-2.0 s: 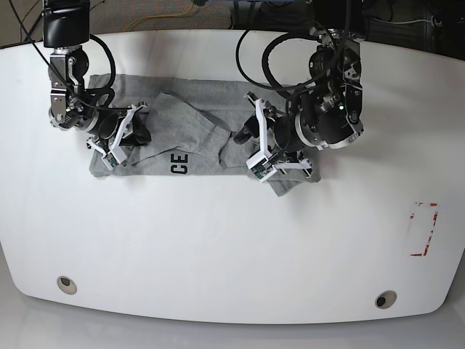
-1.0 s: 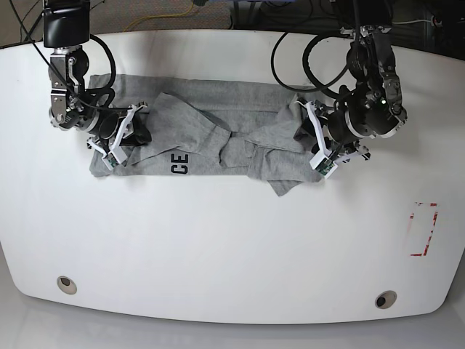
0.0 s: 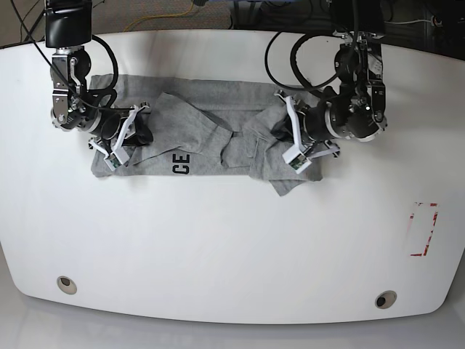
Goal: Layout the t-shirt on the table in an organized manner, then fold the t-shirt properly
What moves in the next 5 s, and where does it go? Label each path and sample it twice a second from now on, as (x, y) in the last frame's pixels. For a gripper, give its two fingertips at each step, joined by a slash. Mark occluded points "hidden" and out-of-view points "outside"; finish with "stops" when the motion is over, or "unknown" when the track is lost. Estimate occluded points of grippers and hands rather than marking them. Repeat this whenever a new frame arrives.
robot's left gripper: (271, 139)/(269, 137) (226, 128)/(225, 125) (233, 141)/(224, 126) (289, 187)/(278, 176) (294, 196)/(282, 187) (293, 192)/(282, 184) (265, 178)/(264, 177) (252, 189)/(251, 188) (297, 185)/(289, 179) (313, 150)/(310, 147) (316, 143)/(313, 141)
robot's right gripper: (151, 139)/(147, 141) (151, 139)/(147, 141) (154, 139)/(150, 141) (155, 139)/(151, 141) (155, 139)/(151, 141) (155, 139)/(151, 141) (155, 139)/(151, 141) (155, 139)/(151, 141) (151, 141)/(147, 144) (148, 142)/(144, 144) (149, 151)/(142, 156)

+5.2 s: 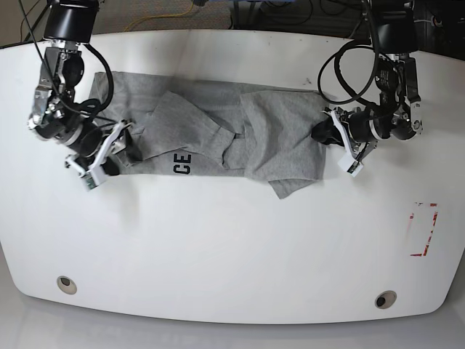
grey t-shirt: (211, 129) (214, 129) (216, 129) (216, 130) (217, 130) (219, 129) (221, 131) (227, 138) (236, 142) (241, 141) (244, 140)
robot's left gripper: (320, 142)/(317, 140) (327, 141)/(324, 139) (327, 141)/(324, 139) (327, 141)/(324, 139) (327, 140)/(324, 139) (327, 139)/(324, 137) (327, 139)/(324, 138) (311, 142)/(308, 140) (290, 138)/(287, 136) (288, 134)/(285, 132) (289, 134)/(286, 131)
robot's right gripper: (133, 165)/(111, 176) (93, 159)/(65, 156) (101, 143)/(79, 136) (127, 145)/(105, 141) (152, 145)/(129, 143) (151, 143)/(138, 142) (145, 146)/(144, 146) (172, 153)/(170, 153) (215, 156)/(213, 157) (228, 162)/(226, 163) (242, 157)/(240, 158)

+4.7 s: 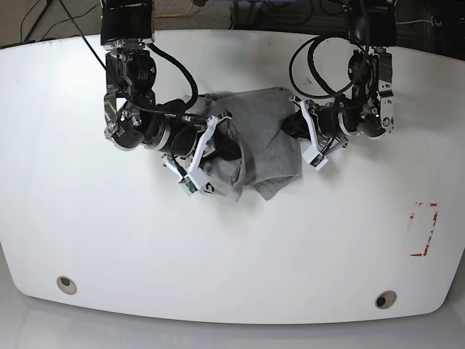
robot's left gripper: (289, 134)/(286, 132) (289, 134)/(286, 131) (289, 134)/(286, 131) (289, 134)/(286, 132) (288, 137)/(283, 134) (301, 163)/(292, 156) (346, 171)/(337, 166) (373, 161)/(363, 156) (384, 153)/(374, 149) stops
robot's right gripper: (236, 156)/(234, 158) (248, 157)/(246, 158) (254, 153)/(247, 156) (283, 148)/(254, 164) (267, 151)/(236, 170) (246, 140)/(215, 159) (237, 134)/(208, 150) (275, 110)/(252, 131) (318, 113)/(295, 136) (274, 118)/(250, 143) (257, 118)/(234, 139)

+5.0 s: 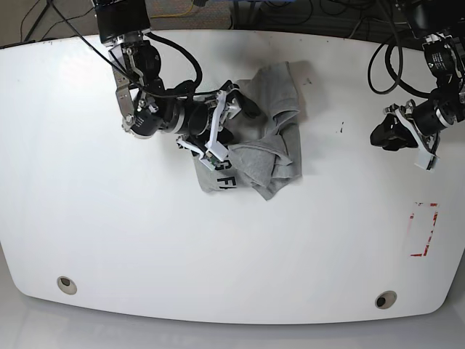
grey t-shirt: (247, 133) (247, 133) (251, 132) (253, 131) (254, 131) (254, 131) (253, 130) (261, 119) (267, 102) (270, 91) (270, 91)
robot's left gripper: (384, 152)/(374, 148) (384, 152)/(375, 148) (385, 152)/(375, 148) (369, 149)/(360, 144) (302, 140)/(297, 135) (277, 111)/(275, 109) (283, 111)/(281, 108) (305, 141)/(304, 139) (312, 178)/(311, 175) (302, 147)/(300, 144) (303, 87)/(301, 85)
robot's right gripper: (257, 118)/(234, 139) (293, 153)/(270, 171) (317, 172)/(293, 190) (270, 157)/(247, 177) (238, 177)/(223, 190) (231, 180)/(226, 186) (228, 166)/(222, 171) (218, 133)/(212, 138) (228, 116)/(221, 122) (222, 147)/(216, 153) (216, 144)/(210, 151)

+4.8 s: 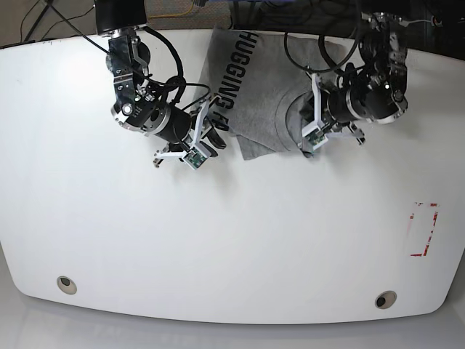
grey t-shirt: (270, 91) (269, 91) (266, 109) (263, 128) (264, 127) (262, 130) (267, 135) (271, 136) (271, 136) (271, 136) (284, 136)
robot's left gripper: (303, 113)/(301, 111) (297, 72)/(295, 70) (298, 114)/(296, 111) (303, 147)/(301, 145) (301, 124)/(299, 122) (278, 119)/(277, 117) (314, 152)/(313, 150) (323, 171)/(321, 168) (282, 175)/(280, 172) (232, 146)/(230, 144) (249, 131)/(247, 129)
robot's right gripper: (220, 149)/(214, 155) (218, 130)/(211, 137) (218, 129)/(211, 135) (218, 131)/(211, 138) (217, 133)/(211, 138) (221, 122)/(214, 127) (241, 103)/(235, 108) (241, 106)/(234, 111) (204, 140)/(197, 145) (154, 156)/(146, 160) (149, 154)/(141, 158)

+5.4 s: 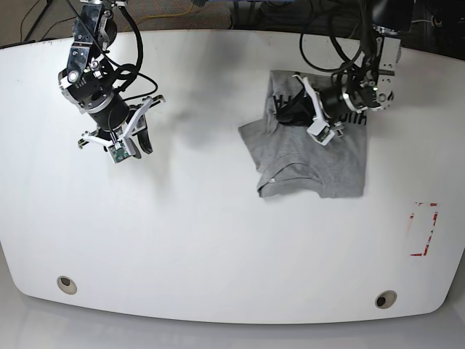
grey t-shirt: (310, 135) (379, 131) (419, 126) (434, 124) (449, 121) (458, 120) stops
robot's left gripper: (291, 122)/(289, 121) (365, 116)/(363, 115) (409, 109)/(407, 108) (439, 103)/(437, 102) (448, 145)/(446, 144) (410, 174)/(408, 173) (368, 139)/(366, 138) (329, 50)/(326, 50) outside outside outside
robot's right gripper: (149, 154)/(140, 158) (153, 152)/(145, 156) (154, 151)/(146, 156) (154, 145)/(146, 149) (154, 149)/(146, 153) (150, 155)/(142, 159) (132, 121)/(124, 125) (140, 64)/(132, 67) (151, 12)/(143, 14) outside outside

